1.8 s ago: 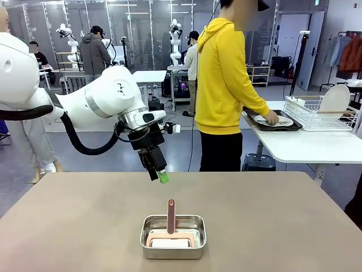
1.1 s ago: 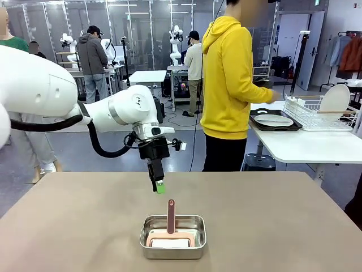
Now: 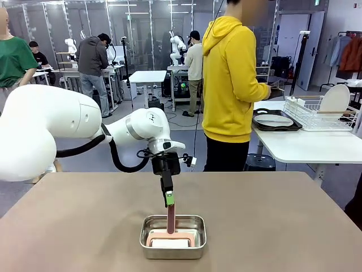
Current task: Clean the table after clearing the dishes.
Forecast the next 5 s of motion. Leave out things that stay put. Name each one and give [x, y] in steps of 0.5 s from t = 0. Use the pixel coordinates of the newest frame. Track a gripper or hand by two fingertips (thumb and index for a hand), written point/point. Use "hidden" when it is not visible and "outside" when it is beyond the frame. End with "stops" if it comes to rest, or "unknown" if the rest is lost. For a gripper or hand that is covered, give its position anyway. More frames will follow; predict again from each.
pink lint roller: [171, 232] [171, 232] [171, 232] [171, 232] [171, 228] [164, 213] [147, 186] [119, 192] [107, 199] [107, 199] [110, 202]
dark gray dishcloth: [271, 91] [263, 91] [254, 91] [249, 92] [249, 95] hidden hidden [269, 91] [272, 92] [272, 92] hidden
metal utensil: [275, 88] [282, 89] [289, 90] [293, 94] [293, 102] stops
metal table knife: [273, 121] [273, 121] [273, 121] [273, 121] [273, 121] [272, 119] [270, 114] [273, 89] [271, 87] [270, 86] [278, 89]
hand on the left: [269, 87]/[271, 91] [280, 85]/[283, 88] [291, 82]/[294, 85] [300, 83]/[303, 85] [289, 101]/[292, 103] [270, 119]/[273, 121] [275, 113]/[278, 115] [273, 89]/[275, 93] [268, 89]/[270, 92] [267, 88]/[269, 92] [276, 88]/[279, 91]
robot's left gripper: [171, 204]/[170, 206] [173, 204]/[173, 208] [175, 209]/[175, 212] [172, 213]/[172, 213] [173, 210]/[173, 211] [169, 191]/[168, 192] [146, 163]/[143, 164] [105, 173]/[101, 175] [94, 183]/[90, 185] [94, 183]/[89, 185] [105, 181]/[101, 183]

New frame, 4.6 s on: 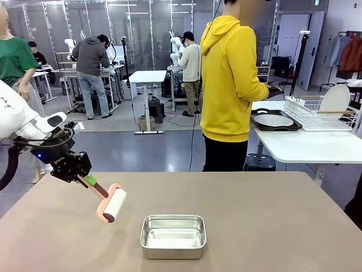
pink lint roller: [107, 199] [111, 202] [115, 206] [116, 208] [102, 208] [64, 208] [35, 208] [14, 193] [6, 180] [10, 185] [15, 184]
white plate: [273, 121] [273, 121] [273, 121] [273, 121] [272, 120] [268, 114] [273, 111] [275, 106] [275, 101] [274, 99] [270, 98]
dark gray dishcloth: [271, 92] hidden hidden hidden hidden [264, 93] [268, 101] [271, 101] [271, 99] [266, 99] [264, 97]
metal table knife: [270, 86] [280, 89] [289, 93] [296, 98] [297, 105] stops
hand on the left: [267, 88]/[269, 92] [279, 88]/[281, 91] [290, 88]/[294, 91] [297, 94]/[300, 97] [284, 120]/[283, 124] [277, 114]/[275, 119] [276, 107]/[274, 113] [275, 102]/[273, 108] [275, 98]/[273, 104] [276, 96]/[276, 101] [274, 94]/[274, 99]
robot's left gripper: [94, 183]/[89, 185] [107, 181]/[103, 183] [109, 191]/[105, 194] [103, 196]/[100, 199] [91, 196]/[88, 199] [54, 195]/[50, 198] [21, 194]/[16, 196] [7, 186]/[2, 187] outside [0, 176]/outside outside

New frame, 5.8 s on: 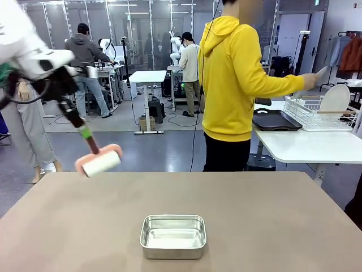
pink lint roller: [97, 154] [137, 179] [160, 193] [170, 203] [175, 213] [173, 217] [174, 224] [175, 232] stops
white plate: [313, 78] [328, 96] [328, 104] stops
hand on the left: [317, 76]/[316, 83] [332, 84]/[336, 91] [329, 92]/[332, 98] [278, 122]/[279, 127] [220, 145]/[224, 149] [238, 141]/[243, 143] [229, 145]/[234, 148] [216, 143]/[219, 146] [179, 153]/[177, 157] [135, 164]/[134, 169] [140, 163]/[139, 168]
hand on the right: outside outside outside outside [253, 103]/[257, 103] [253, 107]/[259, 107] outside [232, 127]/[231, 130] [220, 139]/[220, 143] [206, 151]/[206, 155] [206, 164]/[206, 168]
robot's left gripper: [84, 135]/[82, 133] [133, 159]/[134, 157] [158, 174]/[159, 171] [172, 186]/[172, 183] [176, 195]/[176, 193] [171, 199]/[171, 191] [168, 195]/[168, 185] [167, 194]/[167, 182] [167, 195]/[167, 182] [159, 179]/[157, 170] [109, 144]/[104, 150]

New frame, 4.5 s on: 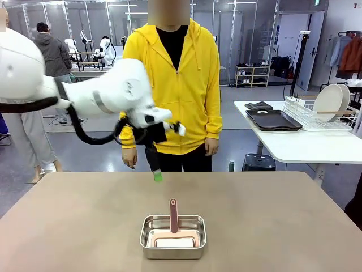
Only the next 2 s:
hand on the left: [135, 164]/[134, 169] [140, 163]/[139, 168] [151, 168]/[149, 173] [155, 170]/[152, 175] [143, 170]/[140, 175]
hand on the right: [206, 151]/[206, 155] [206, 164]/[206, 168] [218, 169]/[218, 173] [220, 170]/[221, 175] [209, 171]/[210, 176]
robot's left gripper: [159, 179]/[157, 170] [109, 144]/[104, 150] [35, 142]/[37, 159] outside outside

